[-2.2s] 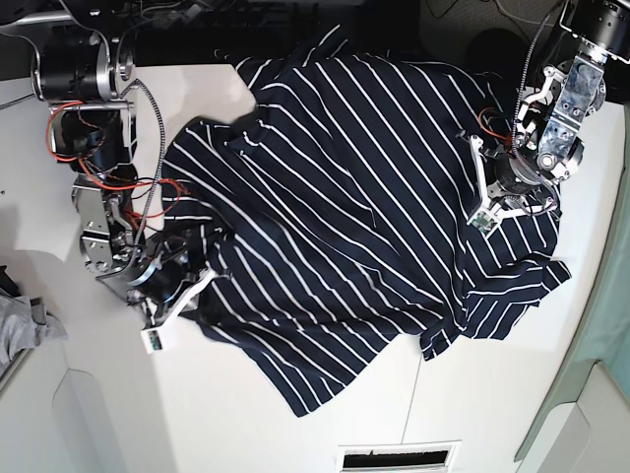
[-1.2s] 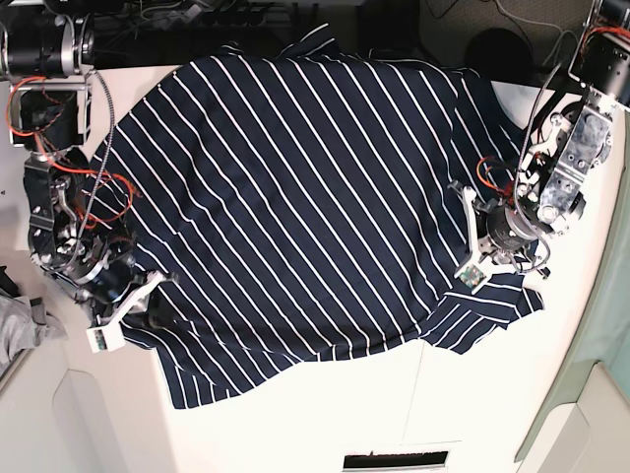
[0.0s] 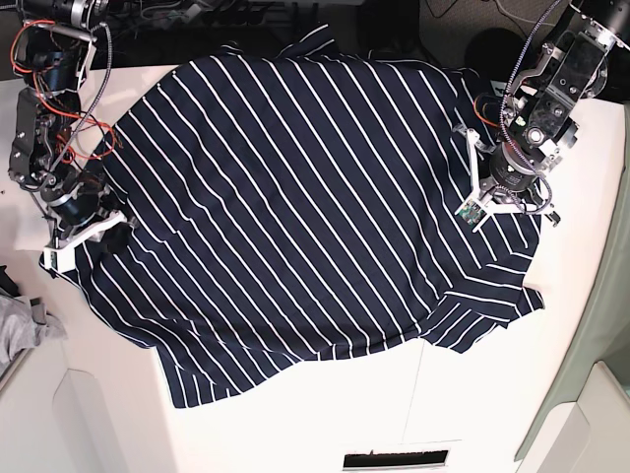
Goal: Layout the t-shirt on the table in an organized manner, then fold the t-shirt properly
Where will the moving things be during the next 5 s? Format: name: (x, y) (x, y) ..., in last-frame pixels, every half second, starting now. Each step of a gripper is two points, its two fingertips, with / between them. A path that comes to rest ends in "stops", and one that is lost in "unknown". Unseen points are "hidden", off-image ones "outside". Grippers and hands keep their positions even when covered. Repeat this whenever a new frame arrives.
navy striped t-shirt: (297, 213) (291, 210) (285, 208) (280, 205) (286, 210) (285, 207) (272, 207) (264, 208) (258, 209) (275, 216) (281, 238)
robot's left gripper: (468, 199)/(467, 198) (361, 140)/(360, 138) (248, 146)/(247, 145) (285, 227)/(284, 226) (284, 265)/(283, 264) (331, 283)/(330, 282) (416, 269)/(415, 268) (368, 336)/(367, 335) (297, 324)/(295, 323) (362, 298)/(361, 298) (402, 248)/(401, 247)
robot's right gripper: (123, 257)/(123, 257) (154, 269)/(154, 269) (264, 309)/(264, 309) (227, 311)/(227, 311) (235, 175)/(235, 175) (198, 171)/(198, 171) (145, 244)/(145, 244) (142, 272)/(142, 272) (166, 235)/(166, 235) (180, 153)/(180, 153) (138, 215)/(138, 215)

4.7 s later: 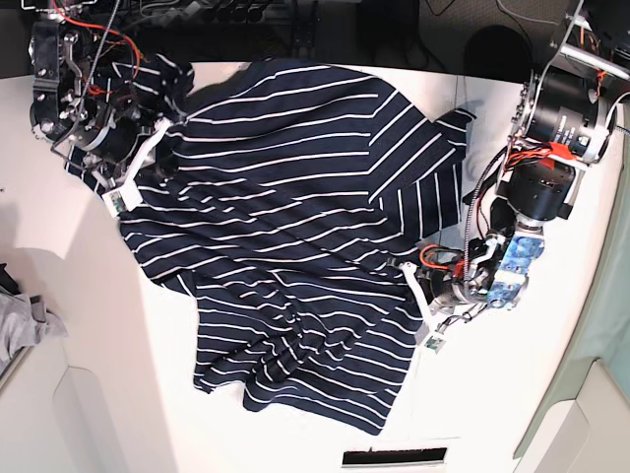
navy striped t-shirt: (288, 221) (276, 249) (263, 226) (258, 230) (261, 239) (275, 241) (282, 238) (282, 236) (291, 229) (289, 221) (288, 219)
robot's left gripper: (403, 293)/(403, 292) (364, 200)/(363, 199) (365, 293)/(364, 292) (397, 286)/(396, 286) (479, 262)/(478, 262) (432, 201)/(431, 201) (400, 231)/(399, 230) (382, 325)/(381, 324) (390, 315)/(389, 315) (439, 316)/(438, 316) (439, 339)/(438, 339)
robot's right gripper: (165, 168)/(165, 168) (128, 249)/(128, 249) (135, 271)/(135, 271) (193, 182)/(193, 182) (152, 185)/(152, 185) (130, 250)/(130, 250) (139, 263)/(139, 263) (125, 170)/(125, 170) (130, 137)/(130, 137) (117, 117)/(117, 117) (90, 211)/(90, 211)

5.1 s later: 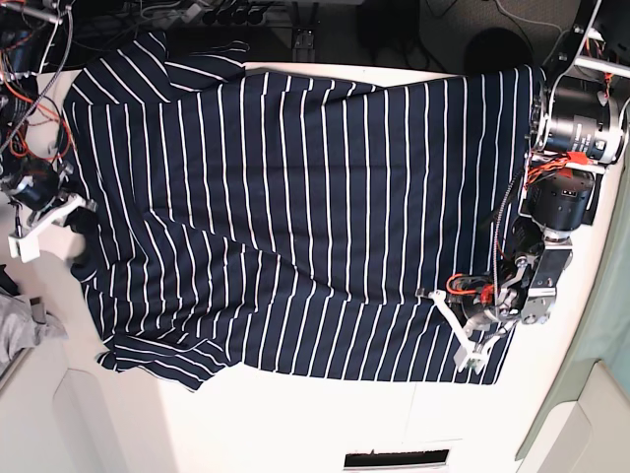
navy striped t-shirt: (288, 219) (286, 219) (282, 219) (281, 220) (275, 229) (269, 236) stops
robot's left gripper: (436, 321)/(435, 321) (442, 285)/(441, 285) (426, 279)/(425, 279) (448, 242)/(447, 241) (421, 235)/(420, 235) (424, 281)/(422, 280) (479, 253)/(462, 242) (493, 191)/(470, 177) (533, 167)/(508, 161) (539, 139)/(515, 136) (522, 137)/(499, 134)
robot's right gripper: (92, 230)/(92, 230) (78, 221)/(78, 221) (57, 210)/(57, 210) (63, 183)/(63, 183) (74, 187)/(74, 187) (65, 247)/(65, 247) (22, 214)/(22, 214) (43, 126)/(29, 122) (60, 113)/(47, 110) (79, 85)/(65, 84) (101, 79)/(87, 78)

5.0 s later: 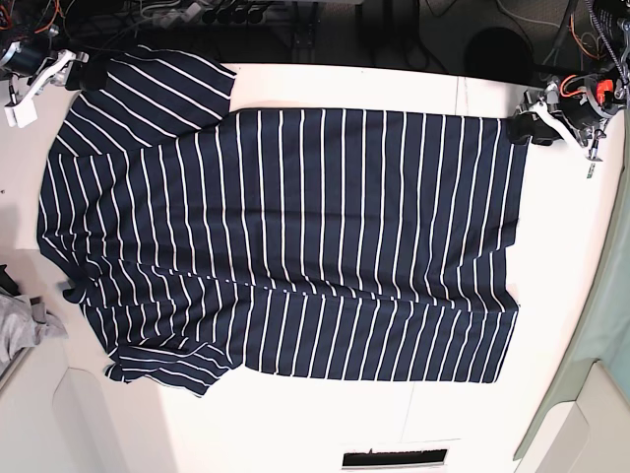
navy striped t-shirt: (268, 235) (267, 234) (268, 220) (275, 224) (273, 250) (275, 261) (277, 268) stops
robot's left gripper: (522, 137)/(499, 134) (501, 140)/(500, 140) (528, 149)/(527, 149) (547, 158)/(546, 158) (550, 188)/(549, 188) (522, 216)/(520, 215) (530, 238)/(521, 236) (522, 221)/(510, 219) (521, 210)/(496, 210) (515, 203)/(490, 207) (522, 210)/(497, 212)
robot's right gripper: (101, 79)/(87, 78) (103, 79)/(103, 79) (91, 67)/(90, 67) (53, 87)/(52, 87) (36, 156)/(36, 156) (61, 215)/(61, 215) (64, 248)/(54, 246) (37, 207)/(20, 202) (47, 174)/(23, 163) (58, 186)/(37, 172) (110, 191)/(88, 176)

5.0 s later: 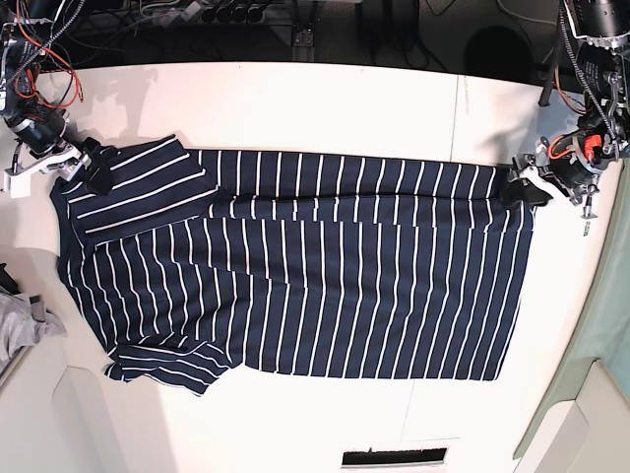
navy striped t-shirt: (278, 266) (278, 266) (278, 266) (277, 261) (275, 252) (278, 238) (277, 229) stops
robot's left gripper: (522, 210)/(497, 212) (563, 208)/(537, 213) (534, 205)/(512, 214) (516, 216)/(508, 218) (521, 211)/(520, 212) (522, 166)/(520, 165) (521, 161)/(519, 160) (522, 146)/(506, 142) (517, 189)/(499, 181) (520, 190)/(502, 182) (529, 187)/(502, 175)
robot's right gripper: (110, 191)/(88, 176) (111, 192)/(89, 177) (111, 192)/(89, 178) (111, 192)/(90, 177) (87, 170)/(86, 169) (84, 156)/(83, 155) (81, 138)/(79, 137) (85, 144)/(68, 137) (35, 194)/(15, 185) (65, 354)/(38, 346) (77, 304)/(50, 297)

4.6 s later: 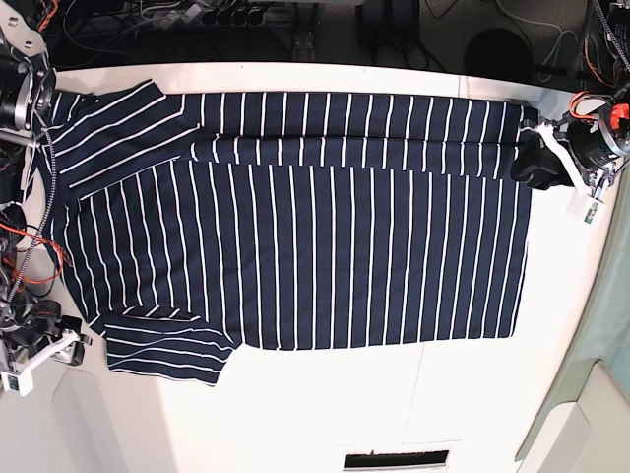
navy striped t-shirt: (276, 225) (276, 225) (276, 225) (277, 225) (278, 225) (278, 225) (273, 218) (260, 201) (257, 191) stops
robot's left gripper: (522, 187)/(504, 179) (529, 187)/(502, 175) (533, 192)/(505, 181) (537, 206)/(509, 196) (548, 267)/(524, 270) (518, 278)/(494, 286) (493, 295)/(492, 295) (514, 271)/(513, 271) (504, 238)/(503, 238) (504, 232)/(503, 232) (495, 220)/(493, 219)
robot's right gripper: (74, 362)/(46, 354) (64, 300)/(38, 292) (69, 268)/(44, 262) (89, 280)/(76, 277) (85, 263)/(80, 262) (84, 260)/(80, 260) (82, 265)/(82, 265) (50, 245)/(50, 245) (47, 236)/(22, 230) (74, 300)/(50, 287) (119, 286)/(106, 283)

